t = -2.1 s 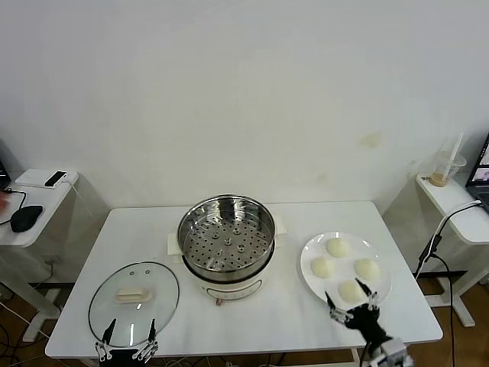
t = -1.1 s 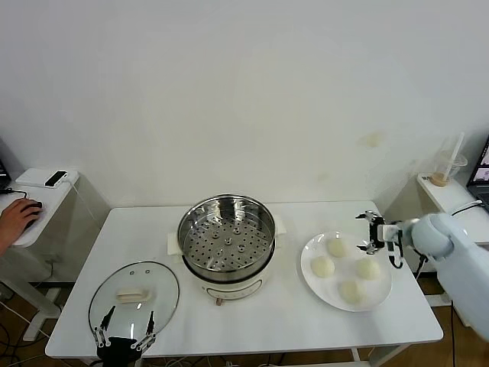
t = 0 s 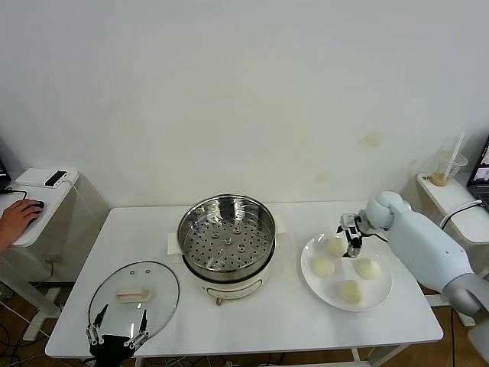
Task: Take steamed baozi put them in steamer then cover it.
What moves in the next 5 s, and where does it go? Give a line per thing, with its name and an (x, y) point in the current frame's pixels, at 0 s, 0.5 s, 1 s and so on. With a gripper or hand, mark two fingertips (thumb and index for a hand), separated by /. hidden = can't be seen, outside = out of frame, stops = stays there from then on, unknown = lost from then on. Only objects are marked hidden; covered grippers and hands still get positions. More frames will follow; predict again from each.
white baozi: (338, 247) (338, 247) (338, 244) (328, 210) (278, 182) (238, 199) (223, 216) stops
robot's left gripper: (108, 306)/(145, 311) (107, 307)/(145, 311) (107, 306)/(145, 310) (108, 306)/(145, 311) (103, 304)/(141, 309) (97, 302)/(135, 306) (92, 302)/(131, 305) (92, 299)/(131, 302) (92, 298)/(131, 302) (95, 291)/(134, 296) (96, 291)/(135, 297)
robot's right gripper: (339, 234)/(343, 257) (337, 238)/(341, 256) (339, 236)/(343, 251) (325, 201)/(329, 217) (272, 176)/(279, 192) (227, 196)/(239, 209) (216, 212)/(231, 219) (214, 212)/(233, 219) (223, 192)/(246, 207) (279, 190)/(294, 215) (328, 222)/(338, 250)

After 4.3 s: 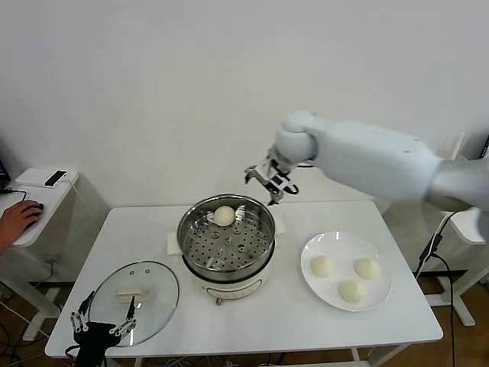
white baozi: (322, 267) (322, 267) (322, 267) (322, 267) (322, 267) (324, 250) (325, 232) (285, 205) (231, 215) (215, 225) (202, 234)
robot's right gripper: (252, 184)/(271, 207) (317, 207)/(328, 235) (332, 240)/(341, 268) (326, 253)/(333, 279) (321, 257)/(327, 281) (323, 256)/(328, 275) (323, 223)/(327, 243) (282, 196)/(286, 218) (231, 207)/(233, 228) (207, 222)/(208, 243) (204, 223)/(204, 246)

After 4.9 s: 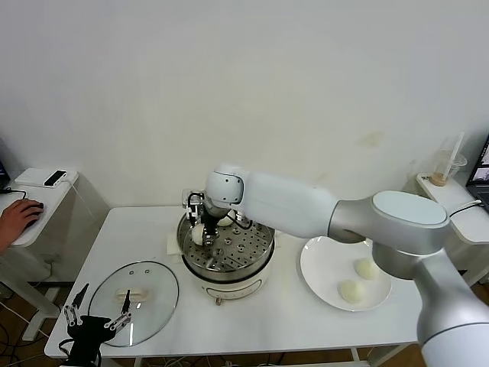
white baozi: (351, 291) (351, 291) (351, 291) (351, 291) (351, 291) (351, 291) (351, 291) (351, 277) (350, 261) (327, 221) (276, 203)
robot's left gripper: (88, 285)/(128, 291) (89, 284)/(130, 290) (95, 283)/(134, 290) (95, 286)/(134, 292) (91, 289)/(130, 294) (88, 292)/(127, 297) (86, 291)/(125, 296) (86, 291)/(125, 296) (84, 289)/(124, 294) (80, 287)/(120, 292) (74, 287)/(114, 292)
robot's right gripper: (204, 224)/(204, 245) (208, 212)/(210, 239) (254, 199)/(263, 226) (319, 215)/(329, 242) (351, 253)/(361, 281) (359, 277)/(370, 305) (353, 279)/(362, 307) (350, 282)/(357, 303) (351, 267)/(357, 287) (330, 212)/(335, 232) (270, 188)/(278, 209)

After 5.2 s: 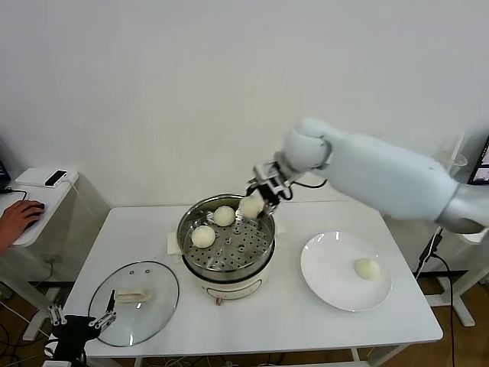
white baozi: (251, 206) (225, 239) (224, 253) (222, 257) stops
white baozi: (368, 268) (368, 268) (368, 268) (368, 268) (368, 268) (368, 268) (368, 268) (368, 268) (368, 268) (367, 268) (365, 253)
robot's right gripper: (248, 199)/(258, 218) (220, 233)/(235, 249) (216, 249)/(234, 261) (213, 243)/(238, 260) (226, 206)/(247, 228) (287, 195)/(300, 222) (347, 224)/(356, 251) (368, 246)/(376, 272) (367, 255)/(374, 281) (367, 259)/(371, 279) (366, 249)/(370, 268)

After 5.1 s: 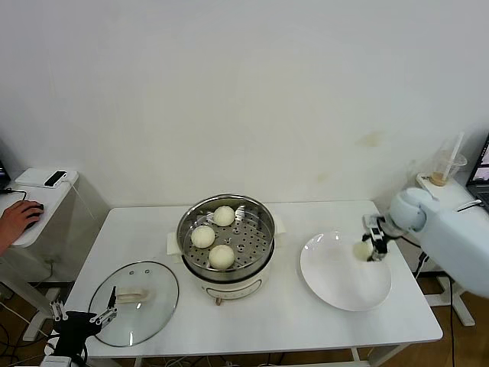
white baozi: (364, 250) (326, 201) (297, 211) (267, 222) (244, 231) stops
robot's left gripper: (74, 282)/(114, 287) (75, 282)/(115, 287) (74, 281)/(115, 285) (74, 280)/(114, 284) (74, 279)/(114, 284) (73, 279)/(113, 284) (75, 279)/(115, 283) (80, 278)/(120, 281) (86, 279)/(125, 283) (82, 288)/(116, 300) (100, 291)/(115, 309)
robot's right gripper: (364, 243)/(368, 262) (326, 194)/(330, 214) (275, 195)/(278, 216) (252, 215)/(253, 235) (247, 222)/(248, 242) (250, 219)/(251, 242) (252, 208)/(253, 235) (252, 194)/(247, 223) (276, 177)/(257, 203) (352, 203)/(322, 216) (400, 240)/(366, 245)

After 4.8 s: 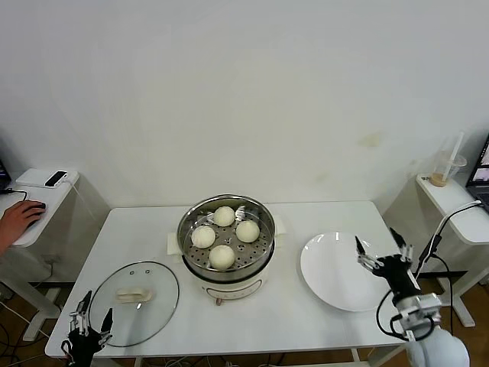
glass lid with cream handle: (134, 304) (134, 304) (134, 304) (134, 304) (134, 303) (129, 302) (118, 293) (93, 275) (114, 256) (148, 237) (184, 227)
human hand: (15, 203)/(38, 202) outside outside (12, 205)/(28, 202) (11, 206)/(25, 203) (11, 206)/(26, 201) (8, 203)/(21, 201) outside outside outside outside
robot's left gripper: (89, 292)/(111, 308) (112, 288)/(122, 307) (122, 282)/(129, 300) (123, 270)/(128, 289) (124, 268)/(129, 282) (125, 275)/(126, 278) (113, 269)/(114, 270) (82, 247)/(83, 249) (90, 223)/(92, 225) (134, 206)/(136, 208) (178, 193)/(178, 195)
robot's right gripper: (389, 228)/(356, 235) (411, 253)/(375, 256) (421, 267)/(384, 269) (425, 274)/(387, 276) (424, 276)/(386, 278) (419, 273)/(381, 276) (411, 272)/(374, 276) (402, 269)/(366, 275) (398, 272)/(362, 279) (387, 275)/(353, 282) (379, 278)/(346, 285)

